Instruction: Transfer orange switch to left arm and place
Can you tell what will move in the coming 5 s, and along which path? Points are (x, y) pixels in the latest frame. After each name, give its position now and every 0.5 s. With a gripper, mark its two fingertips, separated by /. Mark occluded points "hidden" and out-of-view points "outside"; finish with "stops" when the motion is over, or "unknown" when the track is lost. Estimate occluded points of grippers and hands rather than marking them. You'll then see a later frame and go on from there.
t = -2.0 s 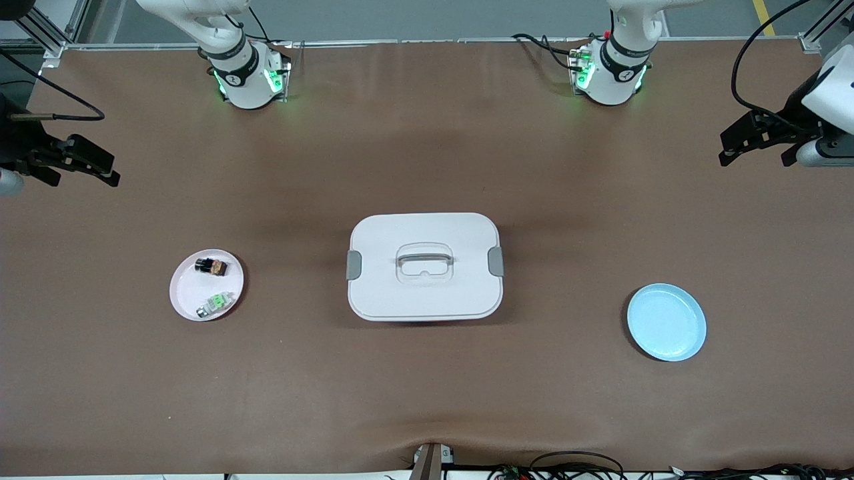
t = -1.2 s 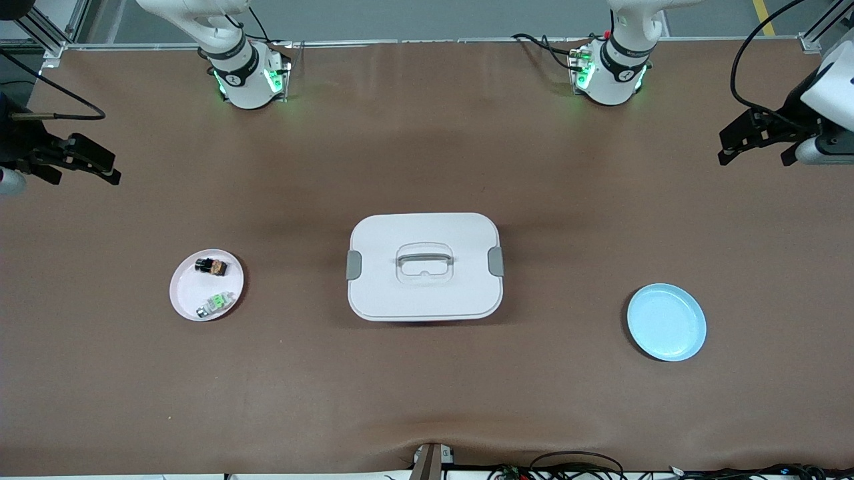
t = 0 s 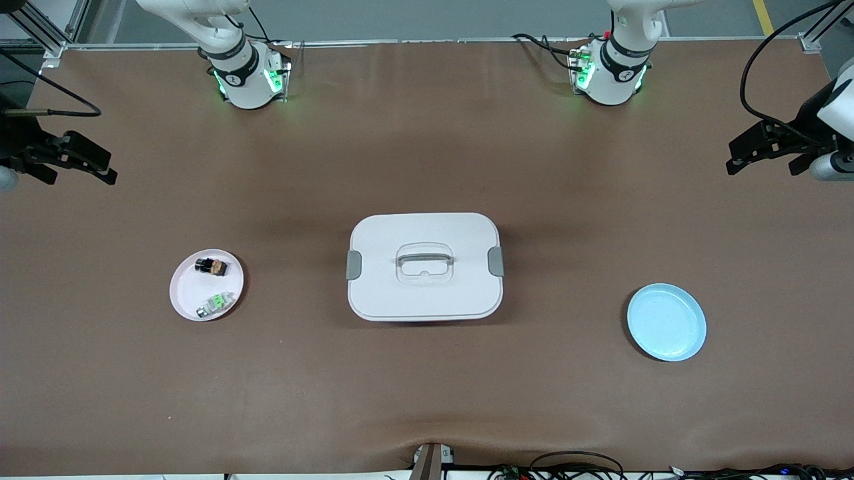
robot's left gripper: (730, 170)/(788, 171) (731, 170)/(788, 171) (731, 172)/(788, 172) (729, 170)/(786, 171) (723, 168)/(780, 169) (713, 168)/(769, 170) (700, 169)/(756, 169) (688, 170)/(743, 169) (672, 165)/(728, 167) (652, 169)/(707, 172) (650, 174)/(705, 177)
robot's right gripper: (58, 180)/(113, 180) (63, 179)/(117, 179) (64, 179)/(118, 179) (64, 179)/(117, 179) (83, 189)/(134, 190) (104, 223)/(148, 227) (123, 247)/(165, 251) (165, 265)/(201, 268) (183, 270)/(217, 274) (183, 268)/(215, 273) (189, 266)/(220, 270)

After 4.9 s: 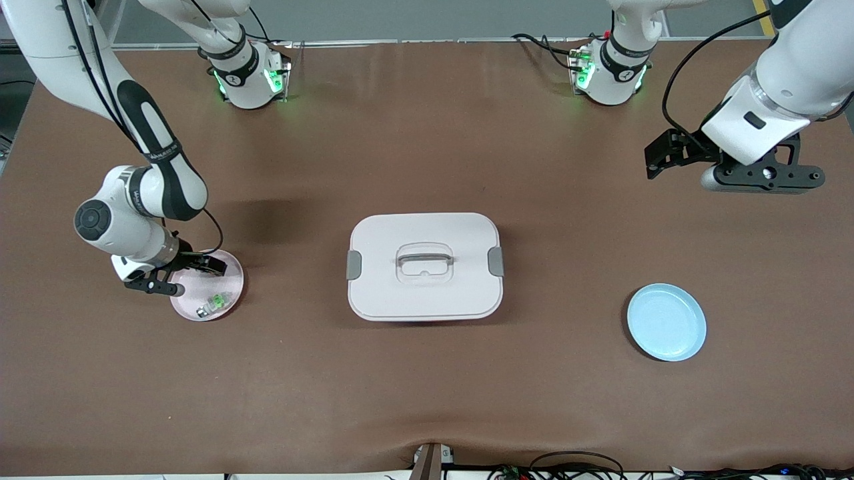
orange and black switch: (211, 267) (211, 267) (211, 267) (216, 262) (256, 249) (296, 237) (360, 215) (424, 201) (471, 204) (487, 207) (495, 209)
robot's left gripper: (651, 174)/(705, 177) (640, 177)/(694, 180) (632, 189)/(684, 193) (628, 195)/(680, 200) (628, 196)/(679, 200) (628, 196)/(679, 200) (608, 196)/(659, 204) (581, 194)/(627, 211) (550, 190)/(594, 210) (506, 191)/(547, 213) (493, 189)/(533, 213)
robot's right gripper: (188, 266)/(219, 270) (194, 264)/(225, 269) (200, 262)/(223, 267) (197, 251)/(219, 259) (231, 231)/(246, 253) (297, 218)/(309, 248) (370, 204)/(378, 238) (434, 174)/(436, 213) (483, 189)/(485, 226) (499, 194)/(501, 229) (500, 199)/(503, 232)

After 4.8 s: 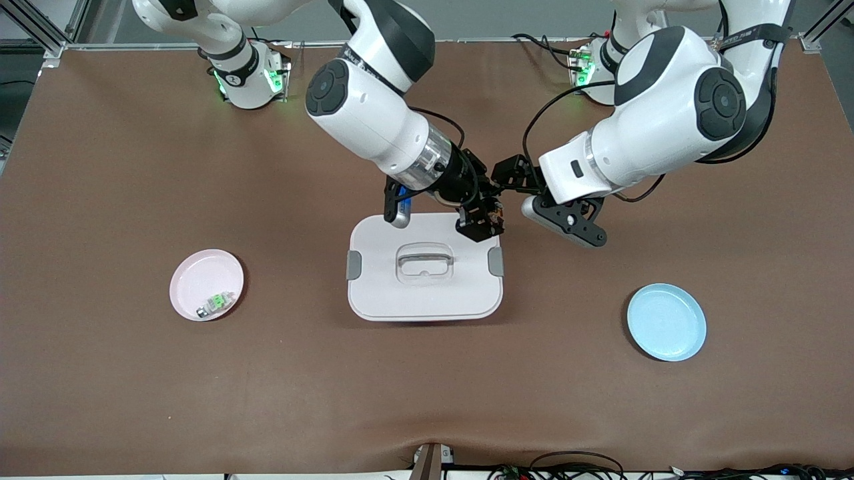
orange and black switch: (494, 208) (496, 210) (501, 215) (503, 220) (503, 223) (504, 225) (517, 235) (560, 256) (615, 277) (660, 293) (692, 298)
robot's left gripper: (494, 191)/(535, 213) (489, 187)/(529, 211) (481, 199)/(515, 219) (487, 206)/(520, 226) (490, 211)/(519, 228) (491, 213)/(506, 222) (497, 217)/(511, 226) (539, 237)/(553, 244) (599, 264)/(614, 269) (656, 282)/(671, 290) (691, 285)/(704, 296)
robot's right gripper: (497, 198)/(500, 232) (500, 201)/(503, 233) (509, 201)/(509, 235) (513, 201)/(511, 236) (513, 204)/(509, 240) (515, 205)/(510, 241) (516, 205)/(510, 244) (510, 202)/(508, 248) (485, 220)/(510, 248) (419, 250)/(463, 257) (310, 291)/(358, 273)

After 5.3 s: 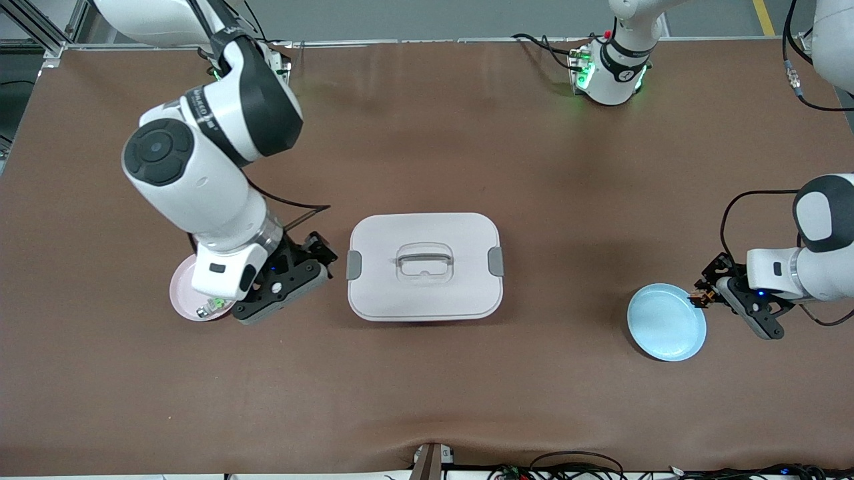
orange and black switch: (701, 300) (706, 309) (697, 318) (679, 328) (671, 330) stops
robot's left gripper: (699, 285)/(709, 298) (710, 298)/(717, 312) (698, 310)/(703, 325) (678, 325)/(680, 340) (673, 325)/(673, 341) (677, 317)/(682, 354) (680, 302)/(698, 340) (694, 292)/(727, 324) (711, 284)/(756, 304) (692, 268)/(741, 275) (727, 260)/(779, 269)
robot's right gripper: (281, 303)/(327, 275) (203, 312)/(249, 280) (118, 293)/(174, 265) (73, 278)/(132, 254) (38, 267)/(101, 246) (29, 249)/(94, 244) (30, 237)/(90, 234) (33, 223)/(92, 220) (29, 221)/(87, 221) (23, 220)/(80, 224) (31, 211)/(86, 215)

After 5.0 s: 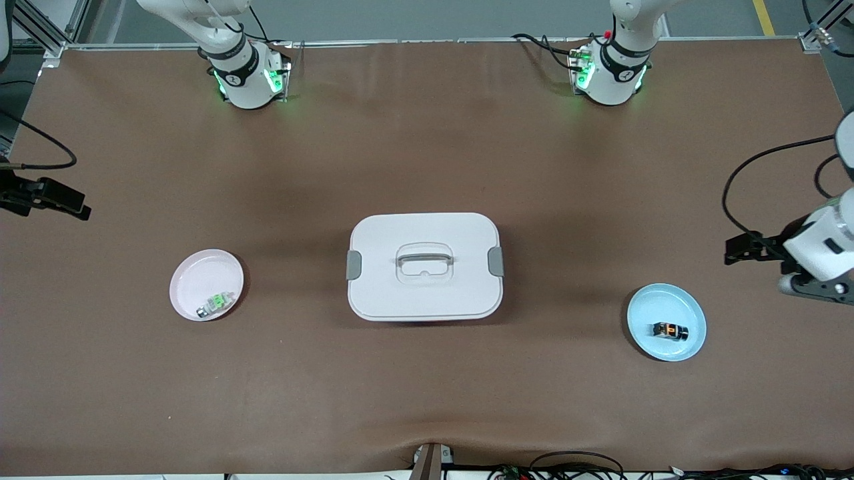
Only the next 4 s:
robot's left gripper: (729, 260)/(781, 269) (718, 264)/(769, 266) (713, 263)/(764, 262) (717, 261)/(768, 259) (729, 254)/(783, 253) (744, 245)/(802, 246) (732, 196)/(792, 197) (724, 154)/(783, 155) (714, 143)/(772, 143)
robot's right gripper: (31, 210)/(86, 214) (38, 201)/(91, 204) (40, 199)/(93, 202) stops

